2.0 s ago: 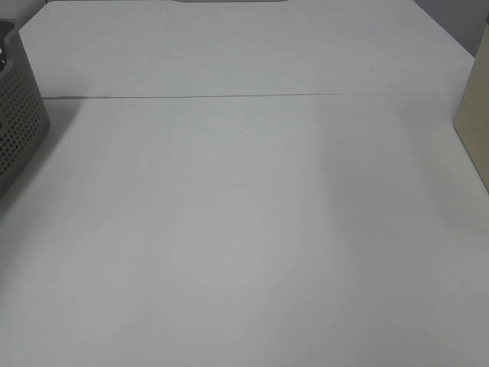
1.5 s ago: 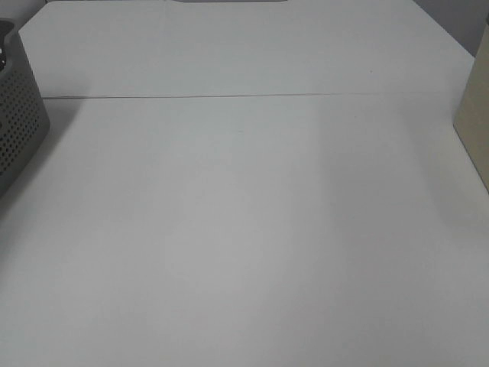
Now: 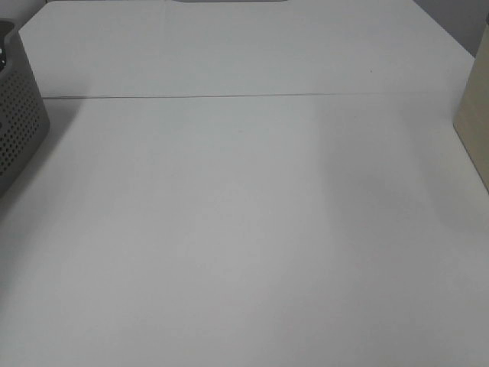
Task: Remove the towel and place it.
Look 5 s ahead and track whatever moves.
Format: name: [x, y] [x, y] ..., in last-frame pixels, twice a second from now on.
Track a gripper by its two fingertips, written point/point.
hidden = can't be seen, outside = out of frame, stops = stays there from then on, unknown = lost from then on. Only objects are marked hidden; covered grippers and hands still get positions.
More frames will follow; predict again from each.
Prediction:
dark navy towel: hidden hidden hidden [77, 60] [85, 75] [93, 89] [95, 91] [93, 95] [95, 99] [96, 99] [108, 90]
right gripper: outside outside outside outside outside [275, 144]/[295, 113] [165, 128]/[192, 104] [101, 144]/[132, 121] [121, 144]/[142, 127] [131, 139]/[141, 130] [160, 124]/[163, 118]

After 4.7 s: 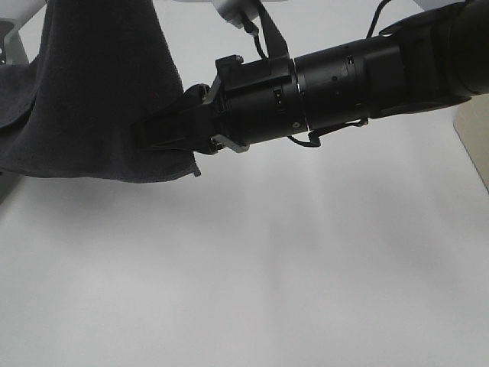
dark navy towel: [96, 99] [119, 82] [145, 90] [183, 100] [254, 94] [213, 77] [238, 71] [238, 63] [229, 56] [243, 55] [258, 62]
right gripper: [134, 136]/[141, 131] [183, 113]/[182, 106] outside outside outside outside outside outside outside outside outside

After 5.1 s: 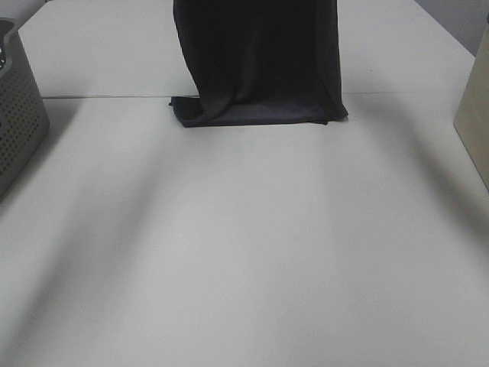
dark navy towel: [260, 63] [250, 58] [236, 62] [221, 67] [225, 93] [247, 151] [252, 193] [256, 234] [258, 264] stops
left gripper: outside outside outside outside [26, 73]/[31, 65] [43, 187]/[49, 179] outside outside outside outside outside
right gripper: outside outside outside outside [394, 39]/[390, 33] [427, 103]/[422, 95] outside outside outside outside outside

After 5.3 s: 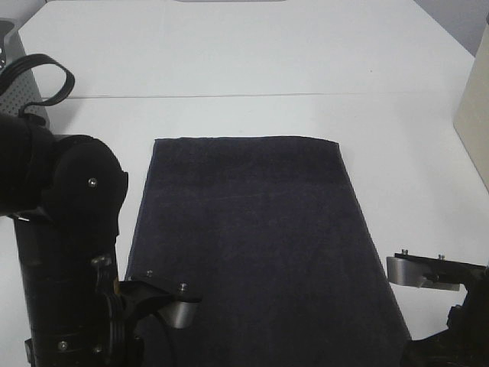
left gripper: outside outside outside outside outside outside [91, 123]/[144, 122] [124, 146]/[166, 134] [138, 150]/[176, 134] [153, 150]/[189, 134] [176, 151]/[201, 141]
right gripper: outside outside outside outside [393, 238]/[454, 239] [387, 167]/[438, 177] [381, 96]/[421, 115] [344, 105]/[374, 120] [332, 124]/[359, 141] [314, 136]/[340, 151] [296, 144]/[315, 152]

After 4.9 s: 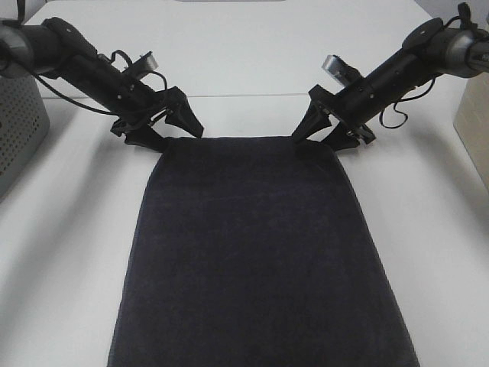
dark navy towel: [256, 264] [258, 264] [261, 258] [267, 239] [272, 231] [273, 231] [274, 237] [275, 243] stops
left gripper: [165, 149]/[200, 136] [198, 149]/[203, 145] [199, 127]/[203, 123] [193, 94]/[198, 89] [191, 78]/[196, 74] [192, 81]/[197, 76] [191, 88]/[197, 83] [191, 95]/[197, 89] [190, 94]/[200, 88] [170, 64]/[197, 62] [105, 21]/[162, 26]
right gripper: [294, 140]/[321, 151] [302, 149]/[305, 152] [308, 135]/[312, 138] [319, 97]/[323, 101] [319, 72]/[323, 77] [317, 70]/[322, 75] [313, 79]/[318, 85] [309, 89]/[313, 95] [306, 88]/[315, 92] [310, 63]/[333, 61] [322, 37]/[361, 43]

